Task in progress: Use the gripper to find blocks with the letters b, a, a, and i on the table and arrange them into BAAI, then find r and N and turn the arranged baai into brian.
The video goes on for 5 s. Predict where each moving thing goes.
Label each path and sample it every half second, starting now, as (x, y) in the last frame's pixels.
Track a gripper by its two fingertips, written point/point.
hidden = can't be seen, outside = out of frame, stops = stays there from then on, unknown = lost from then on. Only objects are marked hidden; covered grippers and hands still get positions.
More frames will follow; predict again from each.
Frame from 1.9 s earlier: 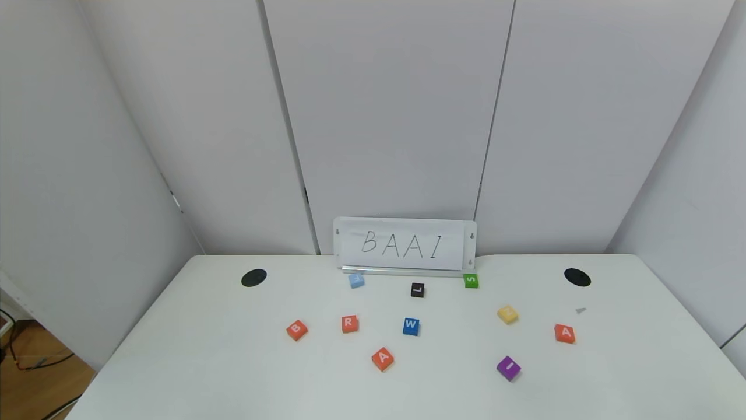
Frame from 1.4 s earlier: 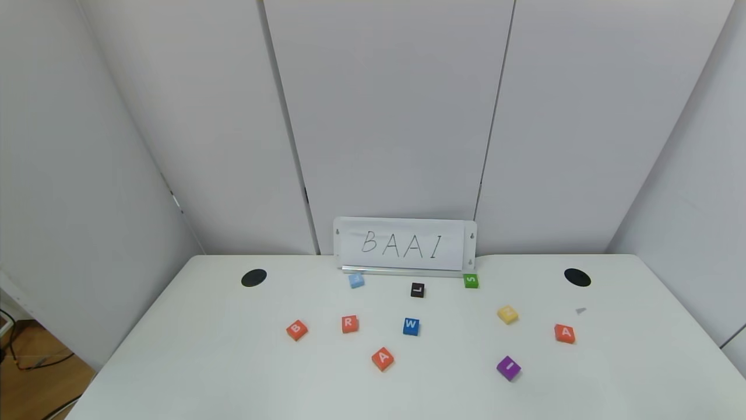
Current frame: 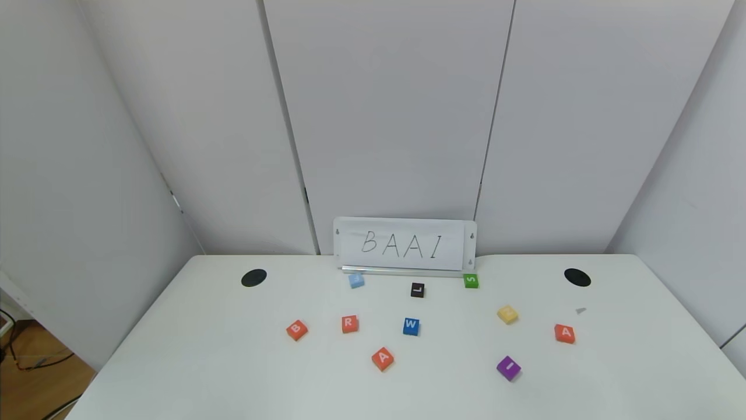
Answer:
robot's left gripper: outside outside outside outside outside/(96, 220) (108, 237)/(187, 238) (140, 258)/(210, 258) (146, 264)/(215, 264) (144, 265)/(213, 263) (182, 260)/(244, 259) (221, 280)/(282, 272)
robot's right gripper: outside outside outside outside outside/(741, 163) (666, 221)/(742, 230) (613, 246)/(683, 255) (600, 253)/(666, 261) stops

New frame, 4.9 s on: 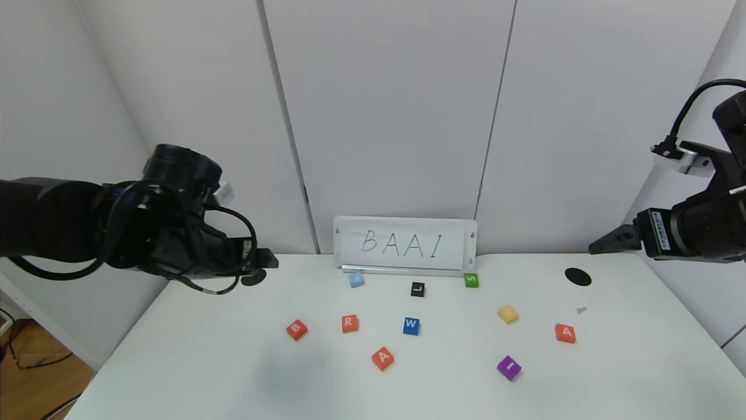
robot's left gripper: (214, 270)/(275, 265) (231, 304)/(292, 285) (254, 314)/(308, 288) (260, 334)/(310, 305) (264, 343)/(312, 315) (268, 340)/(314, 313) (269, 337)/(314, 311) (270, 344)/(316, 318) (277, 341)/(313, 321) (290, 334)/(302, 327) (285, 336)/(298, 329)

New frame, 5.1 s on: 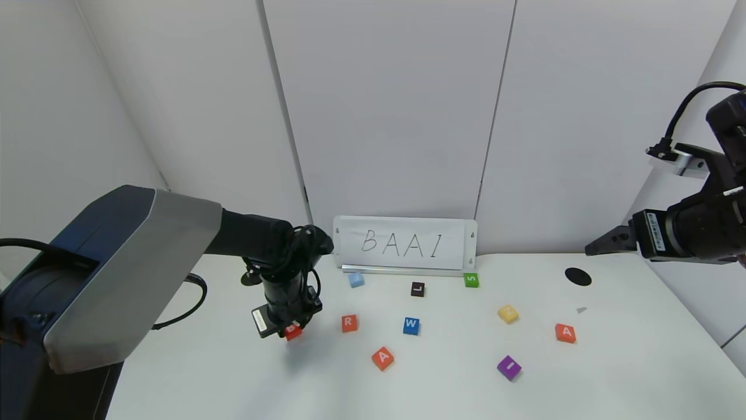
red letter B block: (293, 330) (290, 338) (288, 343) hidden hidden hidden hidden hidden hidden hidden (303, 412)
robot's left gripper: (284, 334)/(297, 327) (278, 338)/(294, 332) (281, 354)/(297, 350) (283, 389)/(300, 386) (290, 412)/(307, 410) (291, 415)/(308, 415) (292, 416)/(309, 415) (291, 417)/(308, 416) (284, 417)/(314, 417) (274, 417)/(324, 417) (274, 405)/(331, 402)

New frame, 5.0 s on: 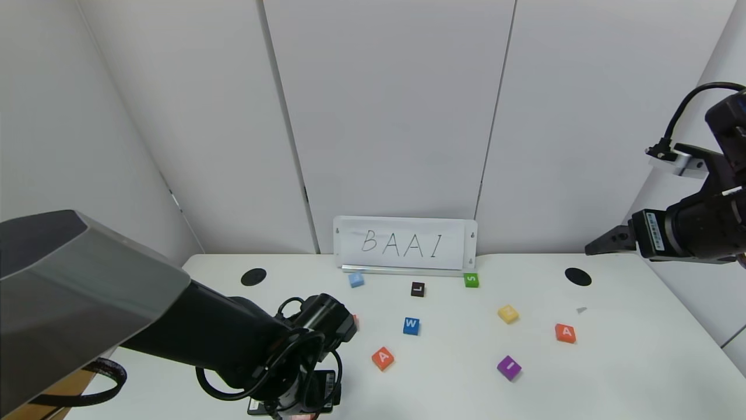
robot's left gripper: (274, 405)/(331, 402) (270, 365)/(332, 359) (275, 324)/(335, 316) (293, 319)/(352, 306) (339, 339)/(395, 322) (355, 351)/(406, 331) (355, 357)/(404, 335) (354, 363)/(401, 342) (354, 369)/(401, 348) (358, 369)/(399, 351) (372, 366)/(385, 361)

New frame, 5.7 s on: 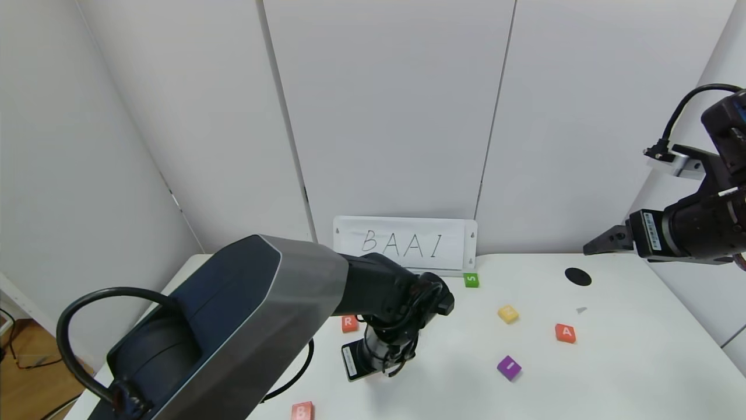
robot's left gripper: (364, 369)/(378, 363) (349, 377)/(364, 372) (339, 387)/(356, 384) (323, 403)/(340, 401) (331, 403)/(348, 401) (337, 406)/(353, 405) (339, 407)/(355, 406) stops

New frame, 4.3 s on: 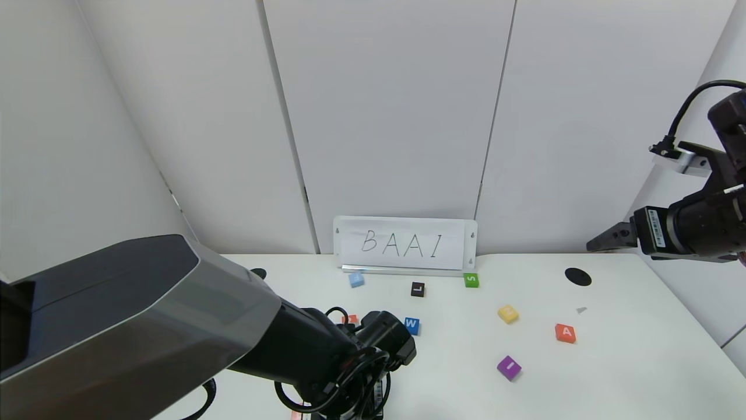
robot's left gripper: (339, 412)/(356, 411) (339, 412)/(356, 411) (346, 409)/(362, 408) (351, 413)/(367, 412) (351, 414)/(367, 413) (339, 416)/(379, 414) (333, 408)/(386, 405) (332, 386)/(391, 381) (333, 352)/(392, 346) (314, 290)/(371, 284) (294, 248)/(346, 243)

